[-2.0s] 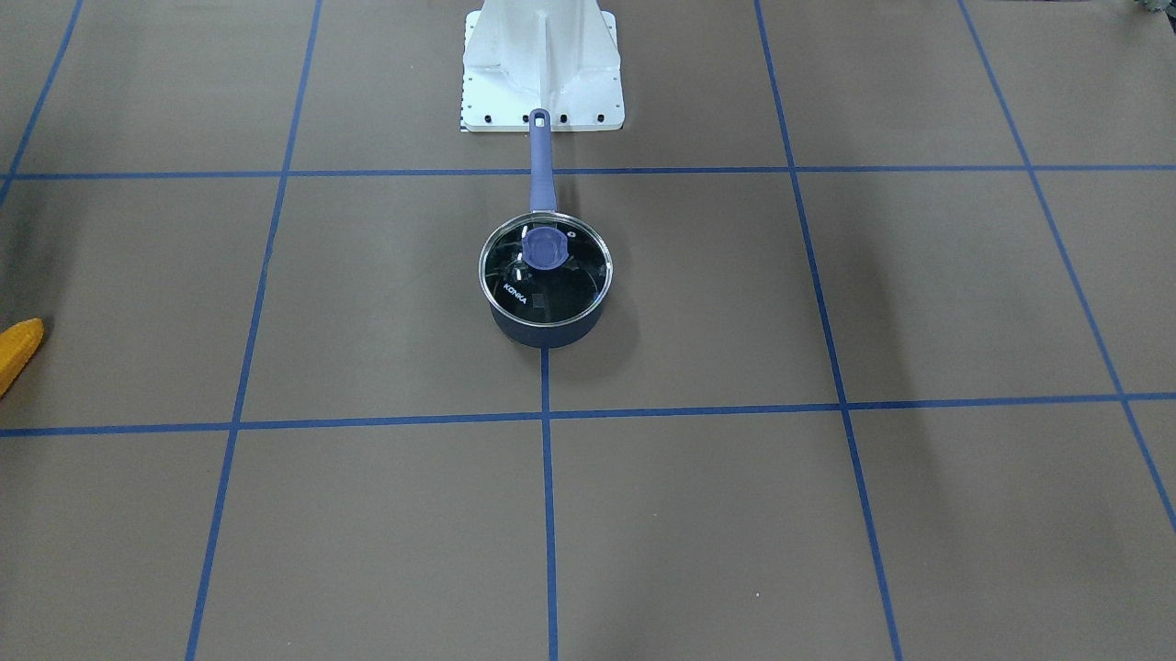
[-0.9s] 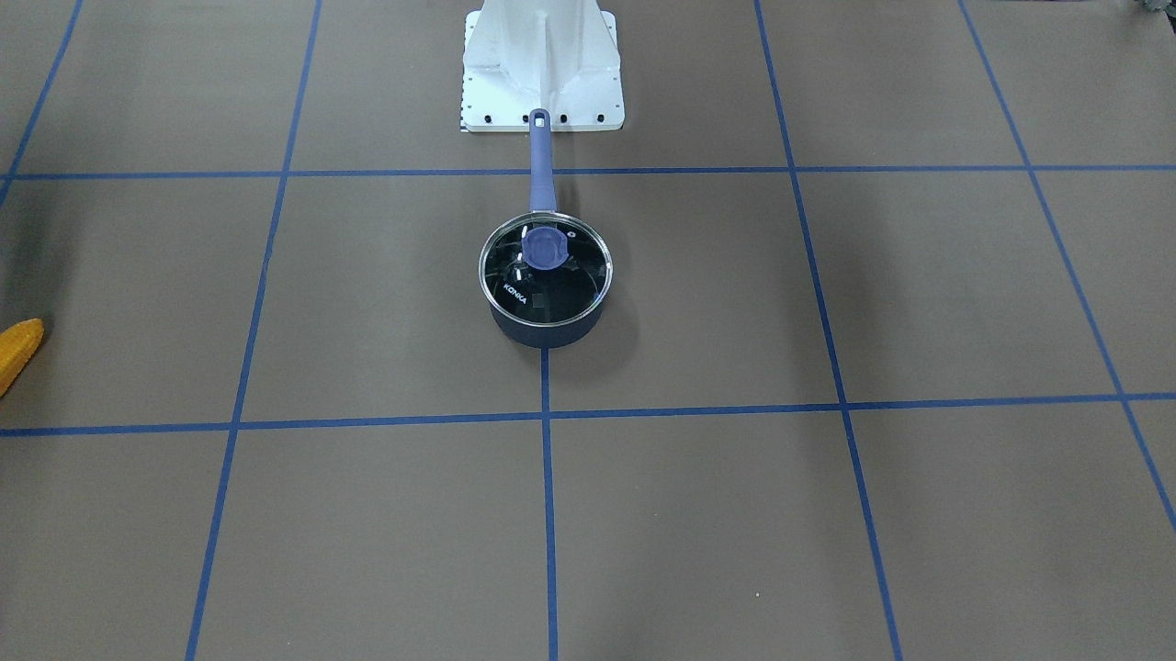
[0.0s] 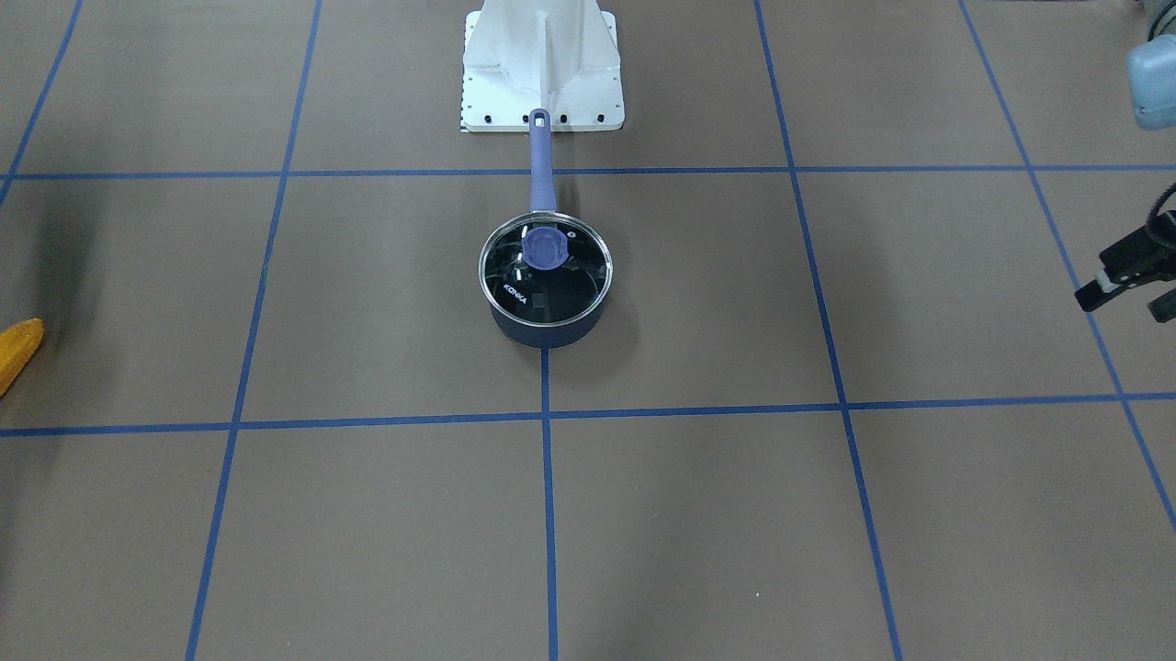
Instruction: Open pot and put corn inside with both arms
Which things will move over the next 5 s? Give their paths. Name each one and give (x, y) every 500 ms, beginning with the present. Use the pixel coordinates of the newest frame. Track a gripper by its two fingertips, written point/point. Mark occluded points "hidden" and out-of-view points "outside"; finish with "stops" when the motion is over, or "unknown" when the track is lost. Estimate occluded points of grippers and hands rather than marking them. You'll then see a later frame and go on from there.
yellow corn cob: (7, 360) (7, 360) (7, 360) (8, 361) (9, 363) (10, 366) (12, 370) (15, 380) (17, 389) stops
robot's left gripper: (1154, 316)/(1085, 305) (990, 300)/(920, 292) (853, 275)/(782, 268) (769, 264)/(698, 258) (759, 262)/(688, 256) (749, 262)/(678, 255) (739, 259)/(667, 253) (674, 250)/(602, 247) (621, 248)/(551, 246) (592, 241)/(523, 241) (575, 247)/(508, 249)
robot's right gripper: outside outside (3, 369)/outside (15, 370)/outside (26, 375)/outside (21, 378)/outside (20, 385)/outside (23, 406)/outside stops

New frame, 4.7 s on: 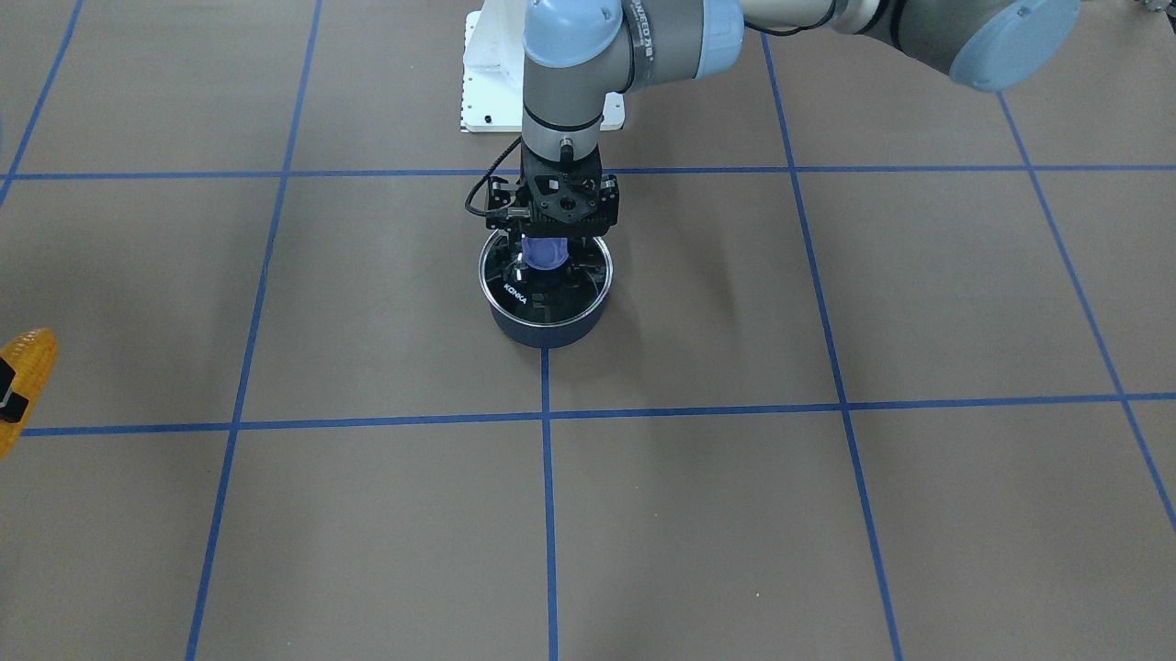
glass lid with blue knob: (546, 268) (543, 270) (541, 272) (543, 273) (546, 274) (657, 271) (774, 269) (852, 298) (895, 305) (922, 304) (936, 303)
yellow corn cob: (18, 391) (18, 390) (19, 389) (21, 389) (24, 389) (168, 355) (319, 318) (419, 288) (475, 277) (510, 275) (530, 279)
robot's left gripper: (584, 243)/(516, 245) (570, 249)/(504, 252) (565, 252)/(507, 254) (560, 257)/(517, 258) (569, 257)/(524, 257) (692, 241)/(645, 235) (800, 255)/(752, 247) (881, 289)/(835, 278) (939, 314)/(896, 301) (963, 302)/(924, 288) (968, 299)/(929, 285)
robot's right gripper: (16, 413)/outside (18, 411)/outside (18, 411)/outside (17, 411)/outside (21, 411)/outside (147, 387)/(109, 384) (334, 335)/(300, 330) (453, 289)/(418, 285) (519, 260)/(487, 257) (542, 266)/(511, 263) (546, 282)/(516, 278)

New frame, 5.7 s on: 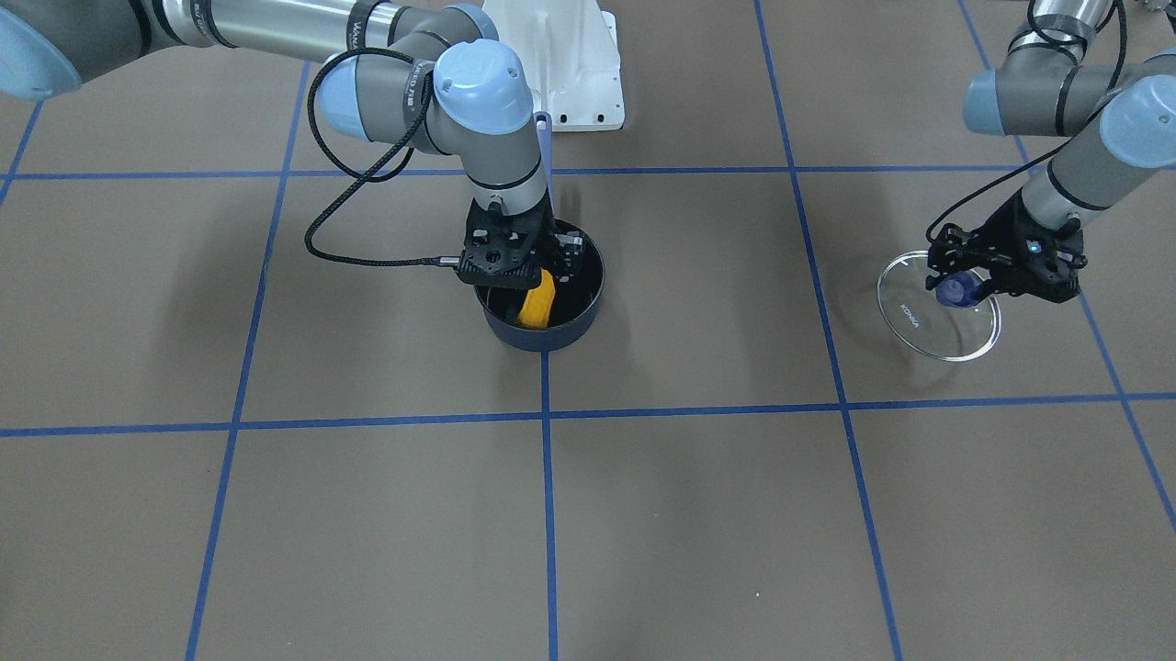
robot's left gripper: (969, 300)/(930, 287) (971, 302)/(932, 289) (974, 310)/(935, 298) (975, 316)/(936, 304) (976, 318)/(935, 305) (981, 319)/(927, 300) (1031, 322)/(969, 299) outside/(1122, 292) outside outside outside
robot's right gripper: (556, 293)/(521, 290) (579, 287)/(511, 284) (581, 286)/(511, 284) (578, 288)/(509, 286) (577, 289)/(508, 287) (559, 301)/(488, 298) (412, 362)/(334, 361) (178, 419)/(90, 424) outside outside outside

